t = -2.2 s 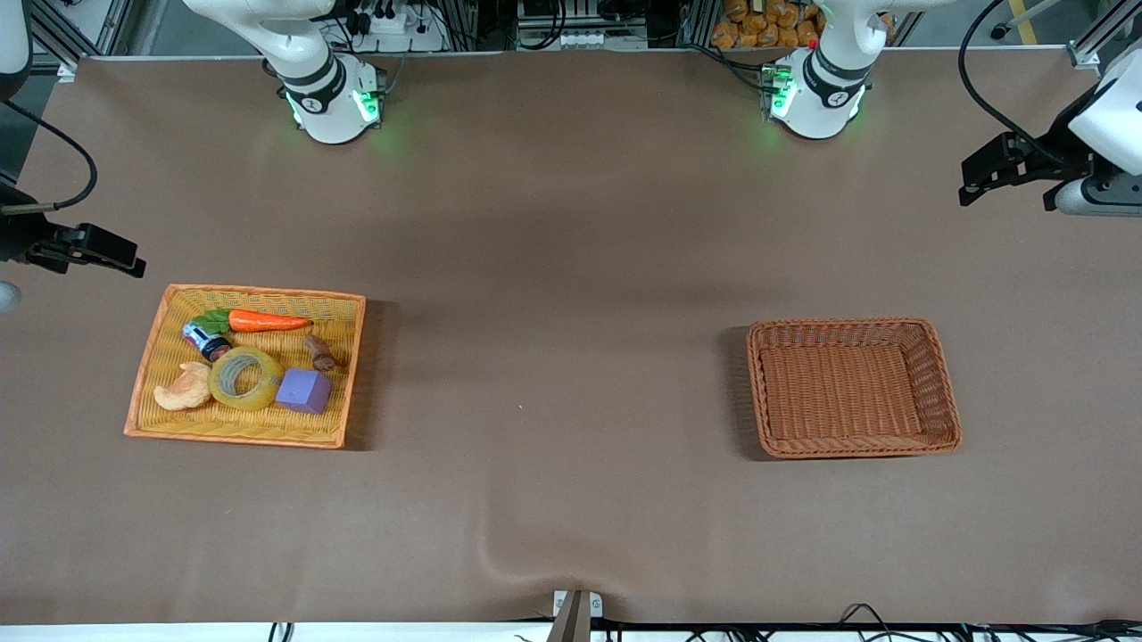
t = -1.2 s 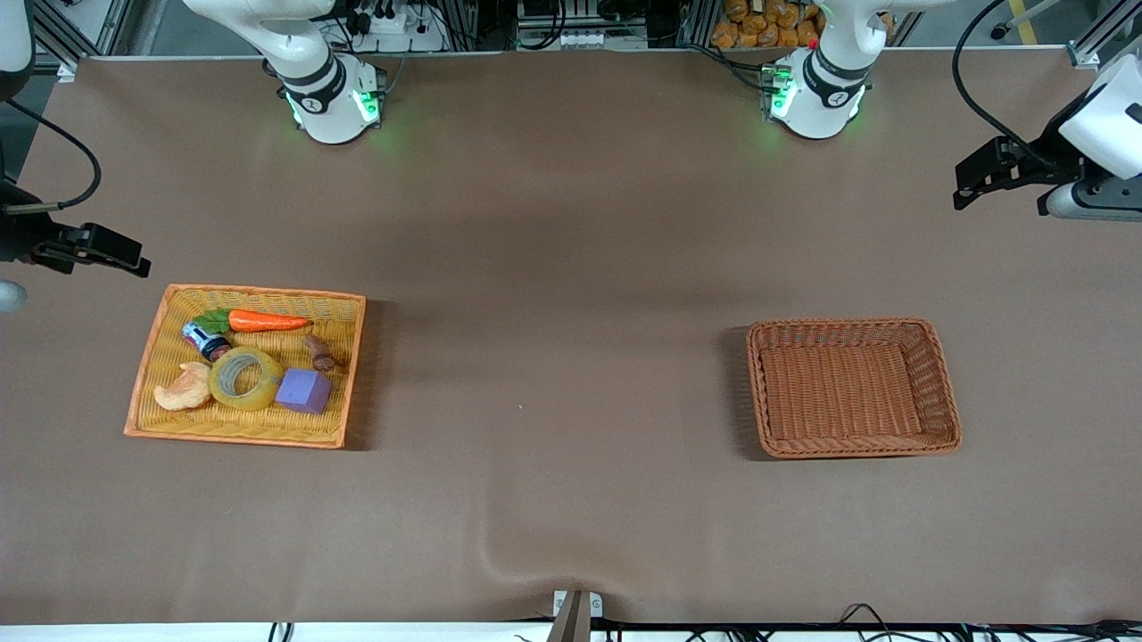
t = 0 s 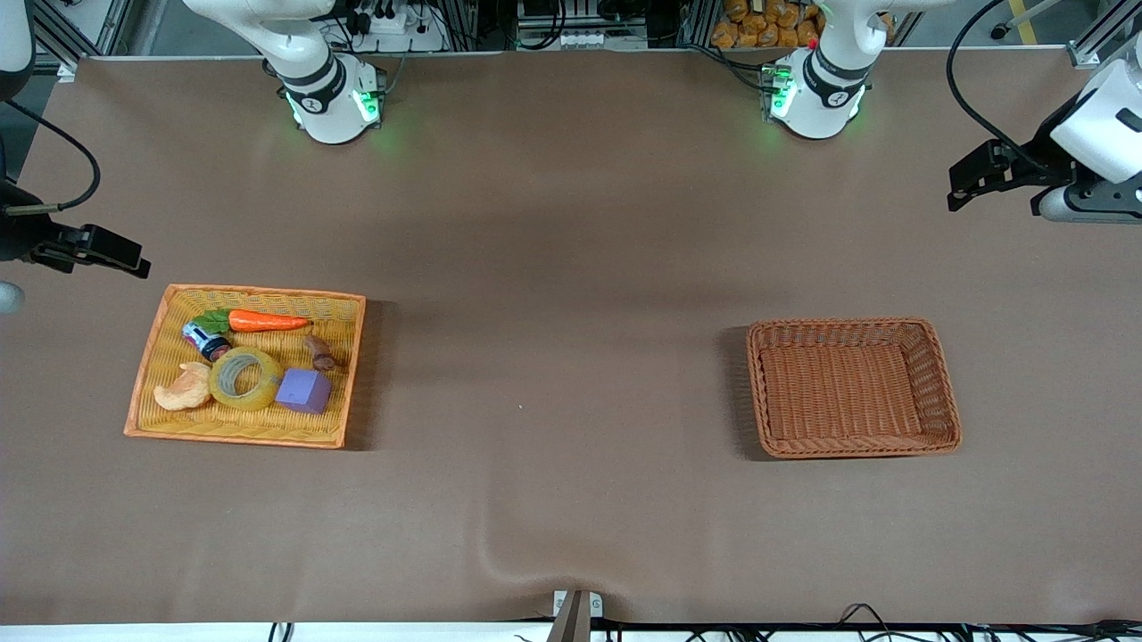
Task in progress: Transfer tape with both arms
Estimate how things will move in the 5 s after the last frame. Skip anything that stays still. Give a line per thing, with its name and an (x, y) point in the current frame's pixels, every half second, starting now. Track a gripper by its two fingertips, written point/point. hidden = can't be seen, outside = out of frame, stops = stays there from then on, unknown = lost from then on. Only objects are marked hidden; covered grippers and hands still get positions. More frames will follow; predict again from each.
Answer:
yellow tape roll: (246, 378) (246, 378) (246, 378) (246, 378) (246, 378) (246, 378) (244, 374) (312, 351) (452, 358) (500, 362) (523, 362)
robot's left gripper: (953, 206)/(1029, 208) (949, 207)/(1025, 209) (949, 209)/(1024, 211) (949, 210)/(1024, 212) (950, 210)/(1025, 212) (949, 212)/(1020, 214) (945, 214)/(1015, 217) (944, 214)/(1014, 217) (944, 214)/(1014, 217) (944, 214)/(1014, 217) (938, 216)/(1005, 220)
robot's right gripper: (75, 266)/(145, 271) (76, 267)/(145, 271) (155, 325)/(219, 321) (215, 356)/(267, 341) (228, 369)/(271, 346) (244, 371)/(275, 355) (256, 351)/(266, 347) (305, 339)/(317, 335) (451, 361)/(464, 359) (565, 357)/(576, 358) (560, 369)/(582, 372)

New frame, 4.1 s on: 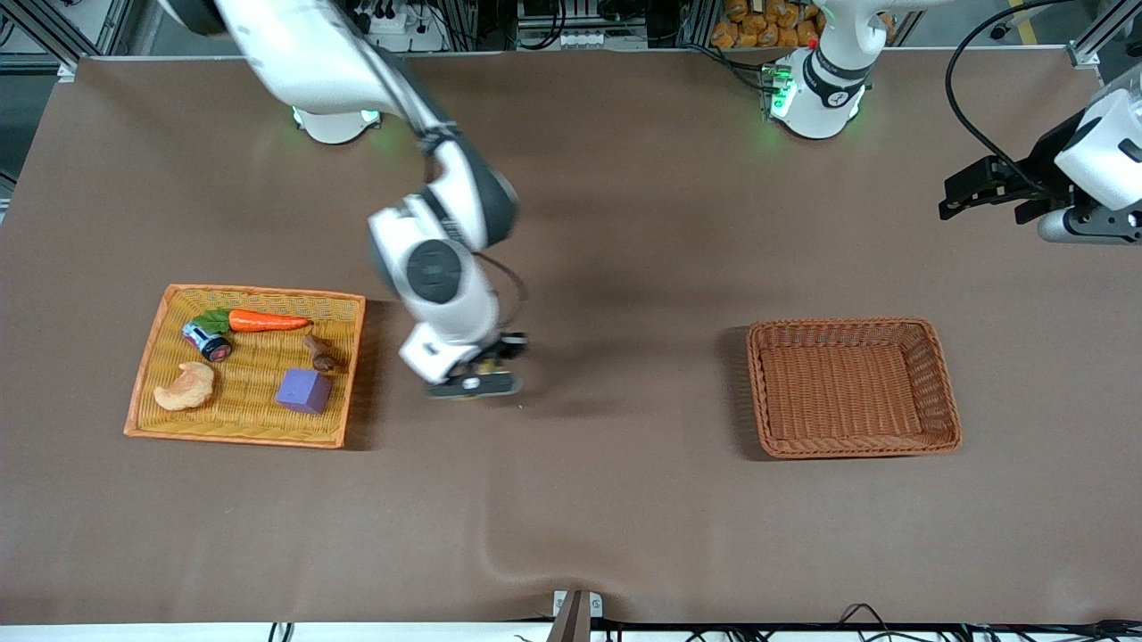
yellow tape roll: (482, 362) (505, 362) (528, 362) (551, 362) (551, 362) (551, 362) (551, 362) (551, 362) (558, 365) (570, 370) (582, 375)
robot's left gripper: (944, 214)/(1014, 217) (944, 214)/(1014, 217) (938, 218)/(1004, 221) (887, 271)/(938, 271) (785, 303)/(841, 292) (646, 281)/(702, 267) (587, 340)/(628, 311) (565, 352)/(598, 319) (561, 357)/(586, 322) (566, 352)/(576, 338) (592, 359)/(600, 351)
robot's right gripper: (483, 361)/(496, 360) (566, 360)/(577, 361) (552, 370)/(582, 374) (422, 347)/(479, 356) (252, 334)/(311, 340) (106, 287)/(168, 288) (49, 259)/(122, 262) stops

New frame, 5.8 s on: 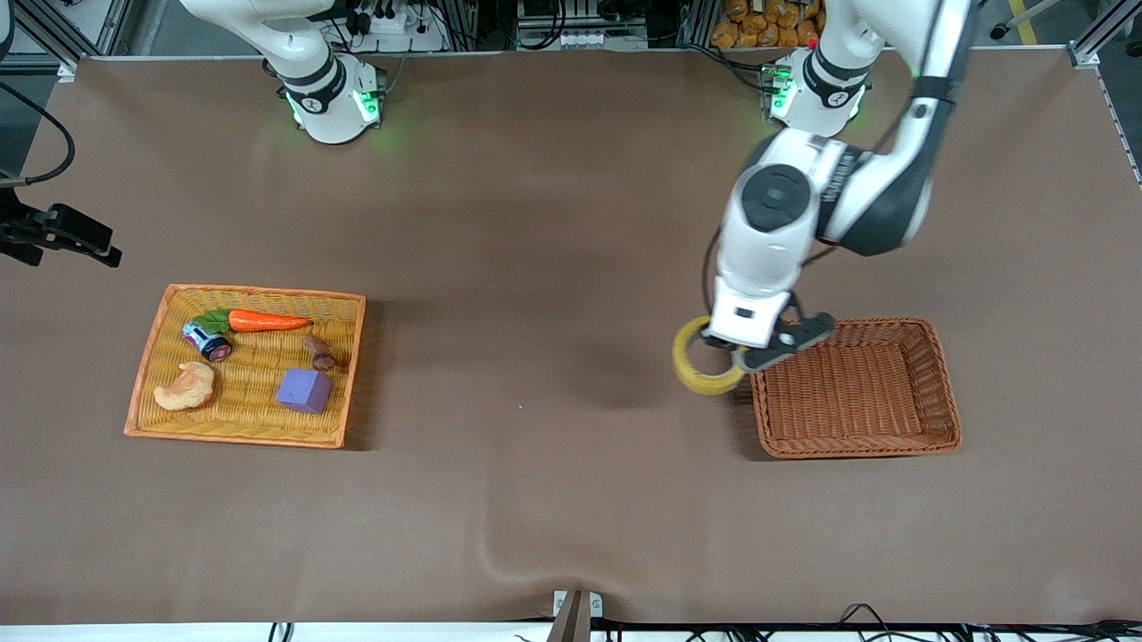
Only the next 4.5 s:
yellow tape roll: (708, 355) (829, 357) (858, 375) stops
robot's left gripper: (731, 345)/(743, 339) (854, 354)/(867, 351) (879, 375)/(891, 373) (868, 382)/(879, 380) (866, 372)/(900, 369) (910, 328)/(969, 322) (922, 248)/(990, 249) (936, 214)/(1012, 222) (944, 217)/(1020, 225) (944, 218)/(1021, 223)

